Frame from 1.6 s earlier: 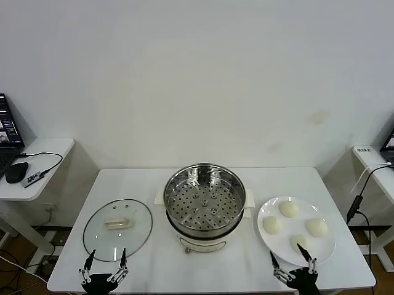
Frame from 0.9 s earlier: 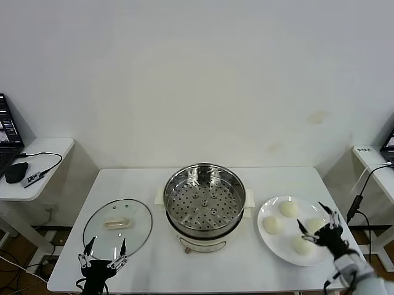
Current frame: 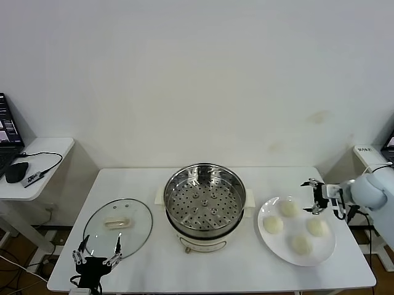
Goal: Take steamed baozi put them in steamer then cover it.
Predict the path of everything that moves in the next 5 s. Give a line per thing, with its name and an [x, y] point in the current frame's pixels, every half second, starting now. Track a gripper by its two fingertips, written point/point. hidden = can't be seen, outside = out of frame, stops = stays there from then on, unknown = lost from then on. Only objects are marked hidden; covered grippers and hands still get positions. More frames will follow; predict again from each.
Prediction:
white baozi: [289, 209] [288, 209] [288, 208] [289, 208] [282, 189] [265, 159] [235, 162] [201, 175] [200, 178] stops
robot's left gripper: [90, 233]/[120, 235] [88, 233]/[118, 235] [88, 232]/[117, 234] [88, 231]/[118, 233] [90, 226]/[120, 229] [89, 225]/[119, 227] [82, 226]/[112, 228] [79, 226]/[109, 228] [79, 225]/[109, 227] [80, 225]/[110, 227] [78, 220]/[109, 222]
robot's right gripper: [299, 191]/[302, 213] [293, 198]/[297, 218] [287, 200]/[291, 217] [291, 202]/[294, 216] [291, 180]/[294, 194] [253, 144]/[257, 159] [203, 156]/[212, 169] [194, 173]/[207, 183] [194, 177]/[208, 185] [192, 173]/[212, 184] [220, 160]/[236, 178]

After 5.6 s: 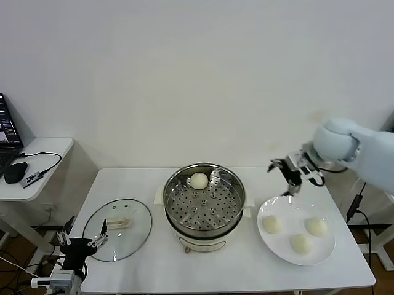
white baozi: [273, 224] [273, 224] [273, 224] [272, 222] [272, 219] [276, 202] [259, 174] [218, 171] [195, 183] [189, 192] [182, 201]
robot's right gripper: [278, 183]/[288, 206] [282, 205]/[291, 228] [276, 211]/[283, 232] [269, 214]/[275, 234] [271, 214]/[275, 229] [278, 190]/[283, 207] [250, 157]/[254, 175] [206, 166]/[209, 183] [188, 188]/[189, 205] [186, 193]/[187, 211] [197, 179]/[201, 201]

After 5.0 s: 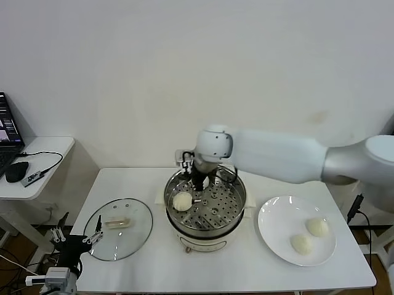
white baozi: [302, 244] [302, 244] [302, 244] [302, 244] [302, 244] [302, 243] [302, 231] [287, 200] [260, 174] [228, 190] [202, 204]
robot's left gripper: [70, 210]/[102, 213] [76, 209]/[107, 213] [82, 211]/[112, 215] [82, 211]/[112, 216] [78, 214]/[108, 218] [78, 214]/[108, 218] [78, 212]/[109, 216] [79, 210]/[109, 215] [76, 212]/[107, 216] [72, 213]/[103, 216] [71, 214]/[102, 217]
robot's right gripper: [197, 179]/[201, 201] [244, 176]/[253, 199] [292, 203]/[302, 228] [311, 228]/[321, 253] [302, 232]/[310, 256] [300, 234]/[306, 254] [300, 222]/[305, 240] [289, 182]/[293, 200] [240, 164]/[246, 182] [206, 186]/[217, 202] [193, 203]/[208, 215]

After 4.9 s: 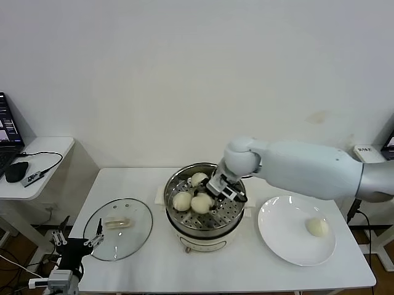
white baozi: [202, 203] [203, 210] [203, 215] stops
robot's left gripper: [71, 214]/[102, 217] [72, 215]/[103, 218] [73, 216]/[104, 218] [73, 213]/[104, 215] [78, 208]/[109, 213] [89, 208]/[118, 213] [86, 210]/[116, 216] [83, 211]/[113, 216] stops
robot's right gripper: [193, 201]/[208, 214] [195, 209]/[212, 219] [194, 210]/[216, 221] [196, 193]/[217, 208] [232, 169]/[247, 191] [293, 185]/[301, 209] [321, 208]/[327, 232] [324, 217]/[328, 240] [321, 219]/[323, 238] [320, 219]/[322, 234] [323, 219]/[324, 231]

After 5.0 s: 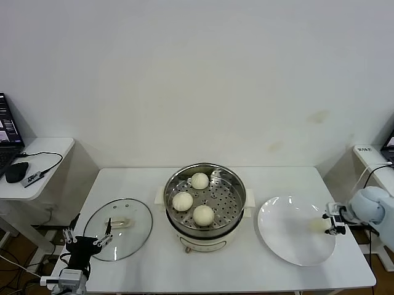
white baozi: [320, 224] [319, 209] [296, 179] [264, 182] [232, 185] [219, 189] [221, 193] stops
robot's left gripper: [82, 212]/[111, 217] [83, 210]/[113, 215] [85, 207]/[115, 213] [84, 209]/[113, 214] [79, 211]/[109, 215] [79, 211]/[109, 215] [78, 211]/[108, 215] [79, 209]/[109, 214] [83, 210]/[112, 214] [83, 209]/[112, 214] [86, 204]/[111, 214]
robot's right gripper: [323, 219]/[324, 231] [320, 199]/[321, 212] [293, 169]/[293, 183] [245, 165]/[246, 180] [225, 178]/[226, 192] [225, 184]/[227, 197] [225, 184]/[227, 203] [226, 169]/[227, 193] [235, 150]/[227, 174] [259, 133]/[239, 151] [314, 161]/[288, 167]

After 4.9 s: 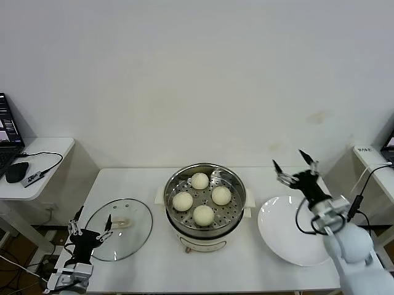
glass lid with cream handle: [118, 230] [118, 230] [118, 230] [118, 230] [118, 230] [116, 228] [104, 217] [101, 198] [137, 192] [174, 191] [194, 192]
robot's left gripper: [85, 205]/[112, 213] [100, 210]/[113, 224] [113, 212]/[119, 227] [114, 202]/[117, 217] [114, 198]/[118, 213] [115, 203]/[117, 208] [104, 195]/[104, 196] [94, 169]/[95, 171] [133, 164]/[134, 166] [171, 161]/[172, 163] [200, 165]/[201, 167]
robot's right gripper: [303, 152]/[277, 160] [347, 192]/[319, 193] [359, 212]/[330, 210] [361, 220]/[331, 218] [358, 224]/[329, 221] [355, 224]/[326, 221] [350, 222]/[321, 220] [341, 221]/[312, 220] [334, 224]/[306, 225] [327, 230]/[300, 232] [325, 231]/[298, 234]

